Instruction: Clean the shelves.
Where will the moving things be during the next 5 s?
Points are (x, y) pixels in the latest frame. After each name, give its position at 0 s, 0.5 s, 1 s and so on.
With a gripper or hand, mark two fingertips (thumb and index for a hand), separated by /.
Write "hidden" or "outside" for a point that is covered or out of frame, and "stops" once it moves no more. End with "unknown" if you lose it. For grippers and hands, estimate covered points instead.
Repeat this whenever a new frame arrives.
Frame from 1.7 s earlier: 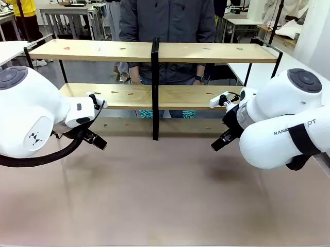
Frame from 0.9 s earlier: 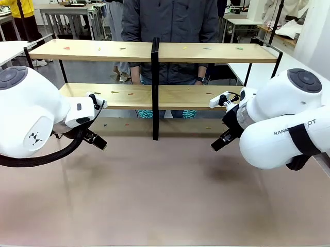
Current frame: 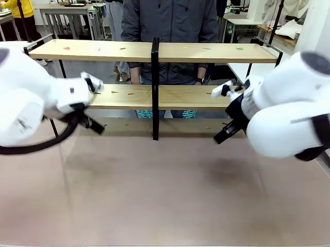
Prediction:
turquoise microfiber duster: (144, 110) (157, 85) (170, 59) (183, 34) (185, 10) (163, 0) hidden hidden (142, 0) (134, 2) (129, 5)
hand on the left: (142, 94)/(138, 100) (151, 71)/(151, 77) (160, 48)/(164, 54) (169, 25)/(177, 31) (171, 5)/(180, 9) (150, 0)/(153, 0) (144, 0)/(144, 0) (139, 0)/(146, 0) (132, 1)/(148, 1) (130, 5)/(148, 3) (130, 10)/(147, 8)
robot's left gripper: (101, 132)/(83, 120) (42, 46)/(13, 21) (35, 44)/(5, 20) (73, 51)/(45, 40) (82, 53)/(51, 43) (80, 59)/(49, 47) stops
robot's right gripper: (234, 127)/(216, 139) (272, 95)/(250, 107) (272, 95)/(250, 107) (272, 95)/(250, 107) (301, 78)/(276, 91) (243, 75)/(218, 77) (243, 66)/(216, 65) (252, 64)/(222, 67) (259, 56)/(227, 60) stops

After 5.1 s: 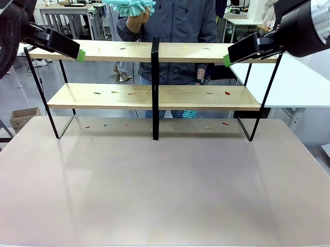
turquoise microfiber duster: (129, 5) (129, 7) (130, 8) (128, 8) (126, 8) (124, 10) (123, 11) (122, 11) (116, 9) (103, 5) hidden
turquoise microfiber duster: (190, 111) (189, 111) (189, 111) (189, 111) (189, 111) (189, 111) (190, 111) (190, 111) (193, 111) (201, 111) (204, 112)
hand on the left: (130, 11)/(147, 8) (130, 13)/(147, 10) (130, 15)/(147, 11) (129, 14)/(146, 11) (128, 14)/(145, 11) (128, 16)/(144, 13) (127, 16)/(143, 14) (127, 16)/(143, 14) (137, 33)/(148, 33) (162, 76)/(161, 82) (148, 106)/(147, 112)
hand on the right: (193, 97)/(196, 103) (192, 97)/(195, 103) (192, 97)/(195, 103) (192, 97)/(195, 103) (192, 97)/(195, 103) (192, 98)/(195, 104) (193, 98)/(196, 104) (193, 98)/(196, 104) (196, 98)/(199, 104) (204, 100)/(207, 106) (207, 107)/(210, 114)
robot's left gripper: (81, 58)/(50, 46) (84, 50)/(66, 51) (63, 17)/(61, 34) outside/(82, 13) (110, 0)/(107, 30) (110, 0)/(108, 30) outside/(109, 24) (115, 5)/(114, 23) (115, 12)/(115, 17) (101, 8)/(101, 12) outside

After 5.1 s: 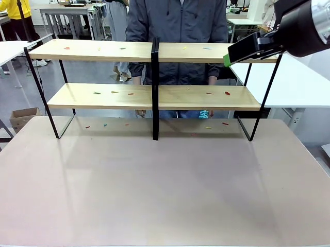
turquoise microfiber duster: hidden hidden hidden hidden hidden (83, 166) (98, 178) (185, 197) (183, 196) (181, 172) (182, 158)
turquoise microfiber duster: (204, 112) (208, 117) (209, 113) (186, 97) (163, 81) (147, 71) (142, 71) (120, 69) (91, 72) (57, 99) hidden
thin orange scrap: (131, 94) (131, 94) (131, 94) (131, 94) (131, 94) (131, 94) (131, 94) (114, 93) hidden hidden hidden
hand on the left: (144, 112)/(143, 117) (151, 115)/(148, 121) (152, 113)/(149, 118) (152, 88)/(149, 93) (152, 63)/(149, 68) (150, 47)/(147, 52) (144, 44)/(141, 49) (122, 47)/(118, 51) (100, 47)/(94, 51) (76, 75)/(68, 75) (81, 89)/(74, 88)
hand on the right: (207, 109)/(211, 116) (206, 115)/(212, 118) (211, 109)/(216, 117) (212, 104)/(216, 112) (214, 100)/(217, 107) (212, 96)/(215, 103) (207, 96)/(210, 102) (206, 96)/(209, 103) (203, 95)/(205, 102) (205, 98)/(208, 105) (205, 99)/(208, 106)
robot's left gripper: outside outside outside outside outside (16, 180)/(16, 178) (68, 193)/(66, 190) (162, 222)/(158, 219) (163, 221)/(159, 218) (173, 195)/(168, 194) (180, 178)/(176, 178)

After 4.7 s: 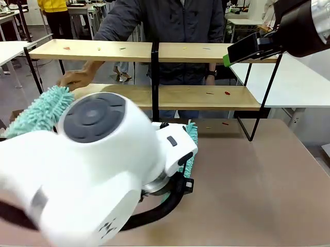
turquoise microfiber duster: (180, 162) (184, 156) (187, 150) (190, 144) (186, 140) (186, 137) (197, 134) (215, 131) (225, 134) (226, 143) (231, 164)
turquoise microfiber duster: (44, 109) hidden hidden hidden hidden hidden hidden hidden (179, 66) (187, 69) (200, 71)
hand on the left: (66, 86)/(58, 84) (91, 90)/(84, 91) (116, 94)/(111, 97) (141, 98)/(138, 103) (141, 99)/(138, 105) (142, 98)/(139, 103) (149, 86)/(146, 92) (165, 69)/(162, 75) (184, 41)/(180, 46) (193, 42)/(190, 47) (203, 45)/(200, 52)
hand on the right: (206, 99)/(209, 107) (204, 98)/(207, 106) (202, 98)/(205, 106) (200, 98)/(203, 105) (203, 101)/(206, 109) (204, 104)/(207, 111) (205, 100)/(207, 106) (211, 98)/(213, 105) (212, 97)/(214, 103) (214, 97)/(216, 104) (215, 97)/(218, 104)
robot's left gripper: (175, 191)/(171, 190) (181, 173)/(177, 173) (193, 166)/(189, 166) (194, 168)/(190, 168) (189, 159)/(186, 159) (189, 159)/(186, 158) (205, 155)/(201, 155) (218, 149)/(215, 149) (227, 151)/(224, 151) (214, 160)/(211, 159) (211, 186)/(208, 184)

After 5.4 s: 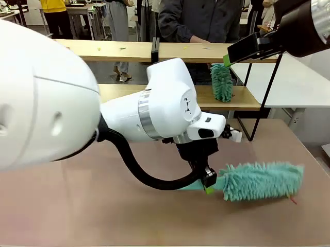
turquoise microfiber duster: (243, 183) (254, 169) (243, 184) (244, 174) (156, 175) (129, 173) hidden hidden hidden hidden hidden
turquoise microfiber duster: (219, 76) (231, 80) (235, 80) (239, 78) (204, 78) (155, 107) (156, 107) (157, 108) (166, 98) (195, 48) (184, 19)
oval red scrap: (233, 95) hidden hidden hidden (253, 126) stops
hand on the left: (213, 52)/(209, 67) (222, 64)/(219, 72) (223, 65)/(220, 72) (222, 66)/(219, 72) (188, 73)/(184, 80) (154, 92)/(150, 98) (153, 92)/(150, 98) (153, 92)/(149, 98) (157, 81)/(154, 88) (174, 35)/(172, 43) (177, 14)/(174, 26)
hand on the right: outside outside outside (219, 100)/(222, 107) (221, 98)/(223, 105) (215, 107)/(212, 115) (214, 106)/(210, 114) (212, 105)/(208, 113) (213, 104)/(209, 111) (218, 102)/(220, 108) (219, 101)/(221, 107)
robot's left gripper: (210, 194)/(208, 191) (214, 183)/(213, 180) (202, 200)/(202, 197) (193, 185)/(193, 183) (96, 185)/(98, 183) (64, 185)/(67, 183) (47, 174)/(50, 172) outside outside outside outside

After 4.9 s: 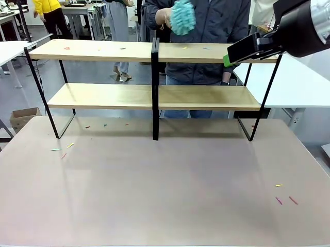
turquoise microfiber duster: hidden hidden (6, 8) (40, 17) (79, 25) (97, 25) (109, 40) (120, 45) (97, 45) (49, 35) hidden
turquoise microfiber duster: (180, 18) (198, 25) (216, 31) (231, 33) (244, 34) (249, 37) (250, 38) (253, 36) (249, 31) (248, 33) (257, 40)
orange scrap: (67, 48) (67, 48) (67, 48) (67, 48) (67, 48) hidden hidden (67, 48) hidden hidden (52, 132)
short yellow scrap: (99, 49) (99, 49) (99, 49) (99, 49) (99, 49) (99, 49) hidden hidden hidden hidden (46, 139)
thin blue scrap: (207, 49) hidden hidden hidden hidden hidden hidden hidden (287, 134) stops
hand on the left: (174, 13)/(171, 26) (190, 16)/(186, 29) (206, 19)/(201, 33) (221, 21)/(215, 35) (233, 22)/(226, 37) (237, 23)/(230, 37) (238, 23)/(230, 37) (238, 22)/(232, 36) (233, 20)/(228, 34) (234, 20)/(229, 35) (241, 22)/(234, 38)
robot's left gripper: outside outside outside outside (83, 40)/(79, 43) (87, 39)/(83, 42) (110, 61)/(105, 62) (120, 62)/(115, 64) (100, 67)/(96, 68) (40, 66)/(34, 67) outside

